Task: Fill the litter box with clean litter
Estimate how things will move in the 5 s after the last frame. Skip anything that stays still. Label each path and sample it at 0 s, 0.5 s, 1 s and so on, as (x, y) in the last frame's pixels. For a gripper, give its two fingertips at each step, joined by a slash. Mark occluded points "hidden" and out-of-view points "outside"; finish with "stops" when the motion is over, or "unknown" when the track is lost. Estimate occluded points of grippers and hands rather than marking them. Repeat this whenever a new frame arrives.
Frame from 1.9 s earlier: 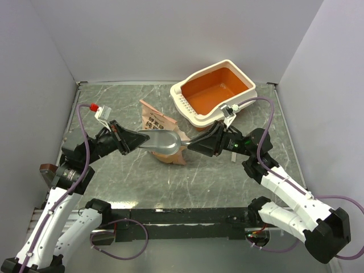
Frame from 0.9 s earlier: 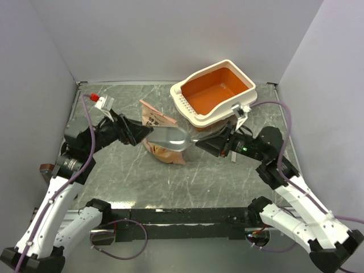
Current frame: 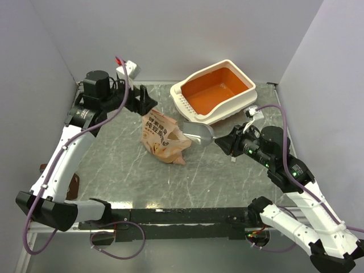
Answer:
metal scoop: (201, 134) (206, 139) (206, 144) (206, 145) (205, 147) (205, 148) (207, 147) (201, 141) (190, 145) (180, 146) (176, 148)
tan litter bag with printed text: (164, 135) (164, 135) (164, 135) (164, 135) (164, 135) (164, 136) (165, 142) (162, 151) (161, 153) stops
robot's left gripper: (143, 93)/(157, 103) (148, 104)/(157, 121) (156, 101)/(162, 119) (161, 95)/(166, 115) (160, 99)/(164, 118) (162, 107)/(164, 118) (161, 125)/(161, 125) (152, 136)/(152, 136) (149, 142)/(149, 142) stops
robot's right gripper: (216, 139)/(219, 138) (222, 144)/(225, 142) (223, 150)/(226, 148) (223, 151)/(226, 149) (222, 152)/(225, 150) (222, 153)/(225, 151) (222, 153)/(225, 151) (218, 144)/(222, 142) (204, 146)/(207, 144) (190, 142)/(194, 140) (183, 147)/(186, 144)

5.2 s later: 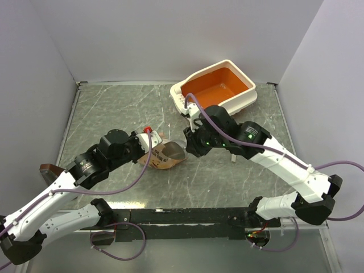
metal scoop: (176, 150) (174, 149) (170, 148) (170, 147) (170, 148) (170, 149) (173, 148) (179, 148) (186, 151) (190, 155) (188, 156)
robot's left gripper: (147, 142)/(147, 142) (147, 143)/(147, 143) (146, 144)/(146, 144) (148, 144)/(148, 144) (148, 143)/(148, 143) (149, 144)/(149, 144) (149, 144)/(149, 144) (160, 143)/(160, 143) (167, 147)/(167, 147) (163, 150)/(163, 150) (162, 151)/(162, 151)
robot's right gripper: (187, 150)/(190, 147) (182, 151)/(185, 148) (181, 146)/(185, 144) (179, 147)/(182, 145) (174, 149)/(178, 149) (181, 151)/(184, 152) (187, 150)/(189, 150) (195, 149)/(197, 150) (204, 154)/(206, 155) (207, 160)/(208, 161) (205, 161)/(206, 163)

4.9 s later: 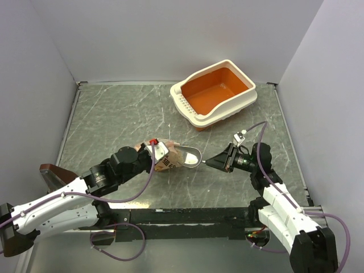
metal scoop: (188, 156) (188, 154) (191, 151) (192, 145) (197, 124) (203, 102) (210, 99) (216, 101) (222, 104) (220, 104) (215, 106)
orange litter box with cream rim: (213, 93) (213, 93) (213, 93) (213, 93) (213, 93) (213, 93) (215, 97) (217, 101) (220, 105) stops
robot's left gripper: (162, 151)/(162, 151) (161, 151)/(161, 151) (156, 145)/(156, 145) (152, 140)/(152, 140) (151, 140)/(151, 140) (152, 143)/(152, 143) stops
robot's right gripper: (206, 162)/(206, 163) (205, 160)/(206, 162) (208, 159)/(209, 159) (210, 151)/(212, 152) (214, 131)/(215, 133) (215, 107)/(217, 110) (217, 102)/(219, 105) (224, 116)/(226, 119) (230, 113)/(234, 115) (219, 108)/(224, 108) (219, 111)/(223, 110)

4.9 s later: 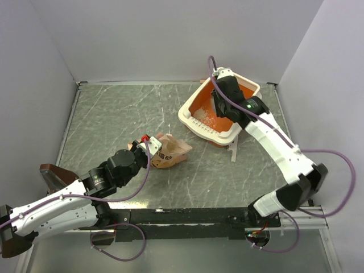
metal scoop: (217, 103) (207, 123) (195, 143) (185, 143) (180, 144) (175, 145) (171, 148) (167, 151) (171, 149) (176, 148) (180, 152)
robot's left gripper: (152, 143)/(152, 143) (152, 144)/(152, 144) (152, 144)/(152, 144) (152, 144)/(152, 144) (152, 144)/(153, 144) (154, 145)/(154, 145) (153, 145)/(153, 145) (154, 145)/(154, 146) (155, 146)/(155, 146) (154, 146)/(154, 146) (160, 150)/(160, 151)
robot's right gripper: (221, 109)/(225, 108) (220, 130)/(223, 128) (209, 145)/(213, 142) (198, 143)/(201, 140) (185, 140)/(189, 138) (180, 140)/(183, 138) (173, 147)/(176, 146) (177, 151)/(179, 151) (178, 152)/(180, 153) (190, 151)/(191, 152) (199, 156)/(200, 158)

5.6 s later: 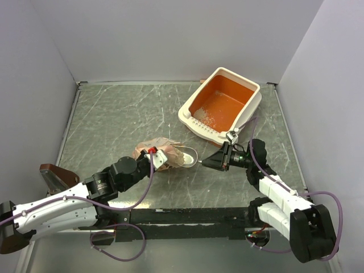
metal scoop: (185, 156) (187, 155) (191, 157) (194, 154) (196, 141) (200, 119) (211, 110) (226, 107) (227, 102) (223, 108) (206, 135)
robot's left gripper: (163, 155)/(163, 155) (161, 154)/(161, 154) (158, 153)/(158, 153) (157, 152)/(157, 152) stops
robot's right gripper: (202, 162)/(202, 163) (205, 161)/(205, 162) (209, 163)/(210, 164) (212, 162)/(213, 163) (213, 154)/(213, 156) (216, 130)/(215, 132) (225, 108)/(226, 110) (239, 111)/(242, 113) (229, 99)/(233, 99) (226, 109)/(230, 108) (221, 139)/(224, 138)

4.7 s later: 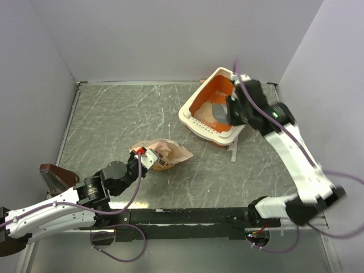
metal scoop: (222, 113) (198, 144) (188, 149) (179, 151) (173, 150) (172, 150) (168, 153) (163, 153) (164, 152) (169, 152) (174, 152)
robot's right gripper: (228, 118)/(233, 117) (213, 149)/(216, 148) (204, 150)/(206, 149) (191, 153)/(194, 150) (180, 144)/(184, 142) (173, 149)/(177, 147) (173, 155)/(176, 155) (168, 159)/(170, 159) (176, 156)/(177, 157) (184, 157)/(185, 158) (190, 159)/(191, 159)

